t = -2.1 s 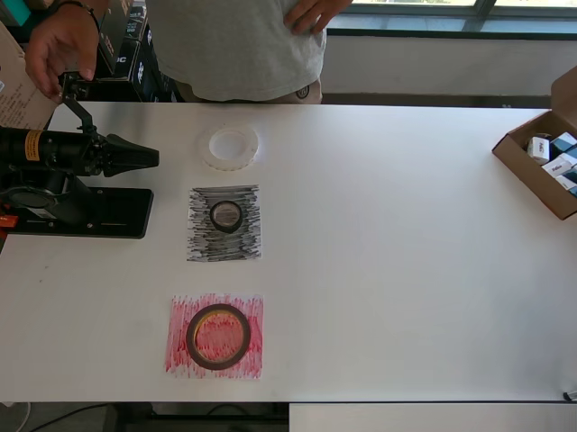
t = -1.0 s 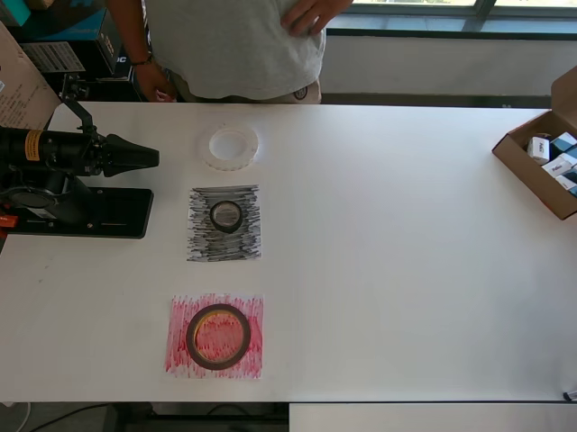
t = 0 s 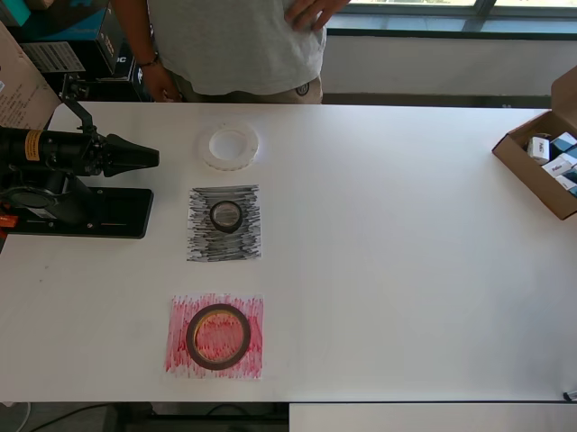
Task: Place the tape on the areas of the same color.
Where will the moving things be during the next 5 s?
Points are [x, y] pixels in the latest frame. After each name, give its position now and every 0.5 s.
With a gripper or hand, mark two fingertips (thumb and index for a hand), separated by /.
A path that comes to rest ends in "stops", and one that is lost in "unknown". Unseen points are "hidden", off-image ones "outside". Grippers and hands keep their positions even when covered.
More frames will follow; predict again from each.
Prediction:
white tape roll: [229, 146] [229, 146] [230, 146] [319, 175] [408, 205] [426, 211] stops
small black tape roll: [226, 216] [226, 216] [226, 216] [226, 216] [226, 216] [230, 181] [234, 137] [234, 128] stops
red tape roll: [218, 337] [218, 337] [218, 337] [218, 337] [218, 337] [218, 337] [218, 337] [218, 337] [216, 289] [213, 219] [217, 220]
hand on the left: [179, 98]/[170, 105] [176, 97]/[168, 104] [170, 85]/[160, 91] [175, 78]/[166, 84] [180, 70]/[172, 76] [190, 69]/[182, 75] [201, 69]/[194, 76] [207, 64]/[200, 70] [208, 59]/[202, 65] [204, 68]/[197, 74] [199, 84]/[190, 92]
hand on the right: [294, 6]/[287, 21] [296, 18]/[306, 35] [247, 125]/[240, 139] [264, 153]/[262, 170] [281, 182]/[285, 202] [261, 161]/[262, 180] [231, 128]/[227, 143] [219, 210]/[218, 231] [219, 264]/[223, 275] [229, 162]/[230, 174] [267, 87]/[274, 99]
robot's right gripper: [158, 157]/[158, 157] [158, 157]/[158, 157] [147, 134]/[147, 134] [152, 55]/[152, 55] outside outside outside [128, 20]/[127, 21] [130, 36]/[130, 37] [130, 36]/[130, 37] [135, 45]/[135, 46]

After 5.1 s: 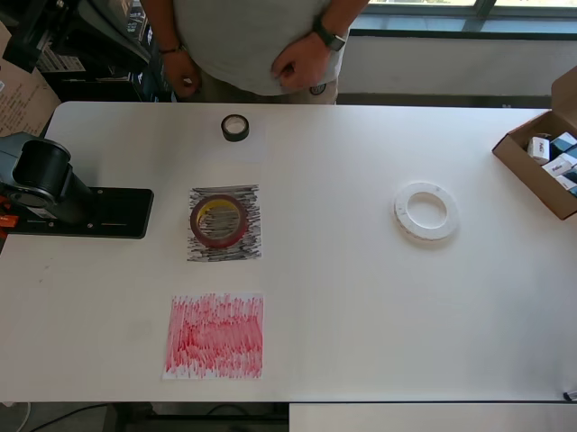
hand on the left: [197, 87]/[188, 95] outside [225, 83]/[219, 87] outside outside outside [244, 66]/[236, 73] stops
hand on the right: [274, 72]/[282, 85] [309, 79]/[317, 88] [346, 94]/[354, 101] [382, 92]/[388, 97] [394, 93]/[399, 98] [392, 100]/[398, 105] [388, 104]/[395, 109] stops
robot's right gripper: [141, 58]/[141, 58] [196, 96]/[196, 97] [294, 110]/[294, 110] [301, 121]/[301, 122] [258, 103]/[259, 103] [272, 108]/[272, 109] [331, 123]/[331, 123] [313, 146]/[313, 146] [257, 220]/[257, 220] [241, 224]/[242, 224] [242, 219]/[243, 219]

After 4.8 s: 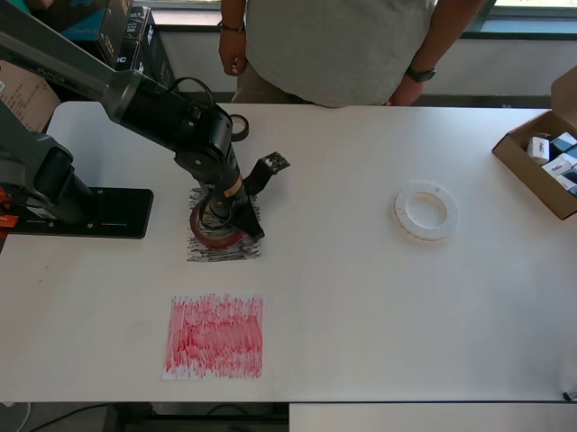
robot's right gripper: [241, 224]/[242, 224] [243, 211]/[243, 211] [237, 212]/[237, 212] [232, 211]/[241, 218] [230, 217]/[240, 227] [233, 217]/[244, 227] [231, 220]/[242, 230] [231, 221]/[241, 231] [232, 223]/[243, 233] [232, 228]/[237, 233] [237, 226]/[241, 230]

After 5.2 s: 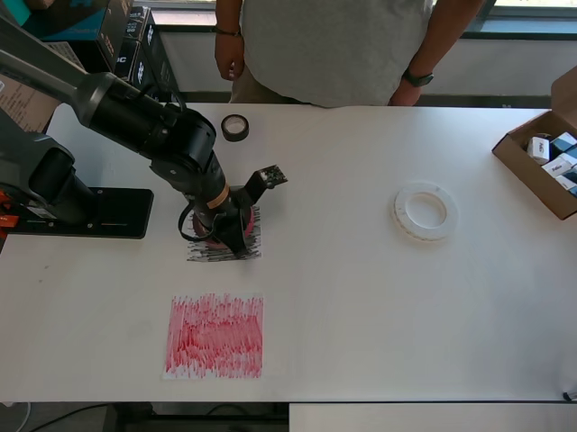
red tape roll: [224, 219] [206, 286] [219, 324] [222, 338] stops
hand on the left: [239, 75]/[229, 80] [240, 75]/[230, 80] [240, 75]/[230, 80] [240, 75]/[230, 80] [241, 75]/[231, 80] [241, 74]/[231, 80] [241, 74]/[231, 79] [241, 74]/[231, 80] [241, 75]/[231, 81] [241, 76]/[231, 82] [245, 86]/[236, 91]
robot's right gripper: [234, 232]/[237, 237] [210, 304]/[210, 311] [214, 376]/[213, 383] [223, 360]/[223, 366] [216, 358]/[215, 365] [221, 354]/[221, 369] [221, 358]/[219, 376] [284, 288]/[286, 307] [337, 164]/[341, 178] [303, 137]/[308, 147] [246, 122]/[254, 128]

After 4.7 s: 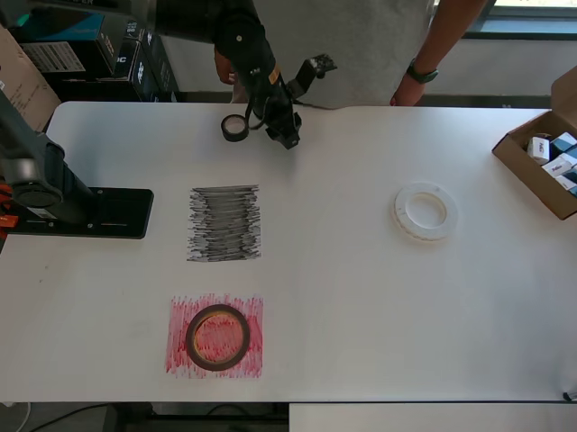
small black tape roll: [234, 128] [234, 128] [250, 132] [289, 142] [328, 152] [328, 152] [328, 152] hidden hidden [239, 131] [236, 132]
hand on the left: [239, 77]/[231, 84] [249, 91]/[239, 96] [261, 98]/[249, 102] [275, 97]/[262, 102] [288, 95]/[275, 101] [247, 78]/[237, 85] [240, 77]/[232, 83] [272, 102]/[264, 105] [304, 128]/[296, 128] [252, 117]/[242, 123] [243, 94]/[232, 98]
hand on the right: [390, 104]/[397, 110] [391, 104]/[397, 110] [393, 104]/[399, 109] [398, 101]/[403, 106] [402, 99]/[407, 103] [396, 104]/[401, 109] [392, 104]/[398, 108] [396, 98]/[400, 103] [400, 92]/[403, 97] [398, 99]/[402, 104] [397, 100]/[401, 104]
robot's right gripper: [285, 131]/[292, 140] [229, 126]/[239, 132] [225, 119]/[234, 124] [235, 124]/[243, 130] [243, 138]/[250, 145] [265, 142]/[272, 149] [309, 137]/[313, 147] [322, 151]/[323, 161] [329, 149]/[328, 159] [333, 155]/[332, 165] [329, 180]/[329, 191]

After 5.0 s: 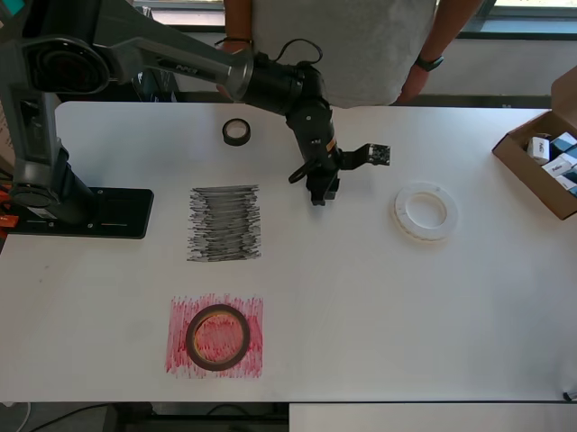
small black tape roll: [236, 132] [236, 132] [236, 132] [236, 132] [236, 132] [236, 132] [236, 132] [236, 132] [234, 133] [229, 138] [229, 161]
hand on the left: [243, 94]/[232, 98] [241, 81]/[230, 86] [234, 81]/[223, 86] [237, 80]/[226, 85] stops
robot's right gripper: [329, 180]/[329, 191] [279, 141]/[283, 150] [227, 115]/[233, 122] [232, 115]/[237, 123] [234, 121]/[238, 130] [232, 126]/[236, 134] [233, 131]/[236, 140] [235, 137]/[239, 145] [237, 140]/[238, 142] [234, 144]/[235, 147] [237, 151]/[238, 154]

